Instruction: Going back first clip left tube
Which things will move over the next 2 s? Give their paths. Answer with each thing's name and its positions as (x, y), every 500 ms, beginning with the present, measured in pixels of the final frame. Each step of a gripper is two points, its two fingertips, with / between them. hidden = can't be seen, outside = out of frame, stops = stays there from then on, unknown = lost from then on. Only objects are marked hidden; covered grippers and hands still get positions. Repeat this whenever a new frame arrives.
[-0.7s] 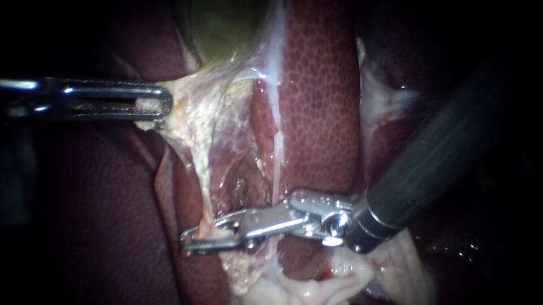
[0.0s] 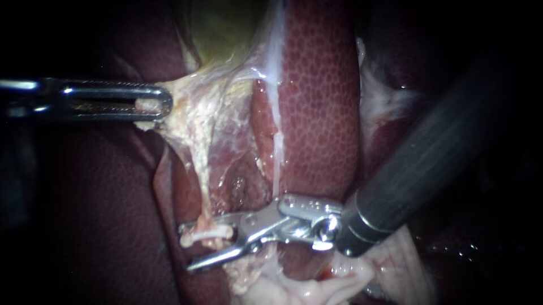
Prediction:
white surgical clip: (208, 235) (212, 233) (216, 231) (218, 230) (228, 230)
pale duct tissue: (201, 152) (201, 152) (201, 152) (202, 152) (214, 154)
left gripper: (172, 98)/(171, 108) (171, 99)/(169, 108) (169, 99)/(168, 108) (170, 99)/(168, 108) (184, 100)/(182, 109)
right gripper: (179, 229)/(187, 269) (212, 202)/(222, 245) (244, 174)/(258, 221) (307, 145)/(317, 195) (327, 139)/(338, 192)

